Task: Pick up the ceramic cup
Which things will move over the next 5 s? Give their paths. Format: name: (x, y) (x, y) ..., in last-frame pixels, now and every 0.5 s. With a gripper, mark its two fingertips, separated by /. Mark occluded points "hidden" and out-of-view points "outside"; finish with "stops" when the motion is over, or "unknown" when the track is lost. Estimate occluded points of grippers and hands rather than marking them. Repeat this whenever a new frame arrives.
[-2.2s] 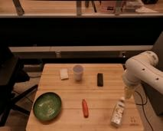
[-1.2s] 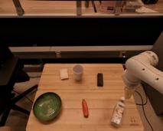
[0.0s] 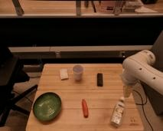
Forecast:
robot's right gripper: (125, 95)/(119, 76) (119, 89)/(112, 72) (113, 85)/(105, 68) (110, 83)/(101, 66) (107, 80)/(98, 65) (103, 78)/(94, 63) (101, 77)/(92, 62) (100, 76)/(89, 62) (98, 75)/(88, 61) (97, 74)/(87, 61) (96, 74)/(86, 61)

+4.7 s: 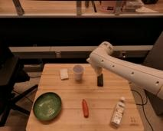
robot's right gripper: (97, 74)/(86, 61) (96, 74)/(85, 61) (94, 74)/(84, 62) (93, 75)/(83, 62) (93, 75)/(82, 63) (92, 76)/(81, 64) (92, 76)/(80, 66) (92, 77)/(80, 67) (91, 78)/(79, 69) (90, 79)/(78, 70) (91, 79)/(78, 71)

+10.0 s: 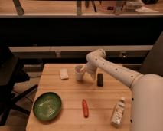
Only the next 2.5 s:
pale lavender ceramic cup: (80, 73) (80, 73) (81, 73) (82, 73) (83, 72) (83, 72)
robot's right gripper: (92, 79)/(79, 72) (92, 79)/(80, 72) (93, 79)/(80, 72) (93, 80)/(81, 73) (93, 79)/(81, 73) (92, 79)/(84, 74)

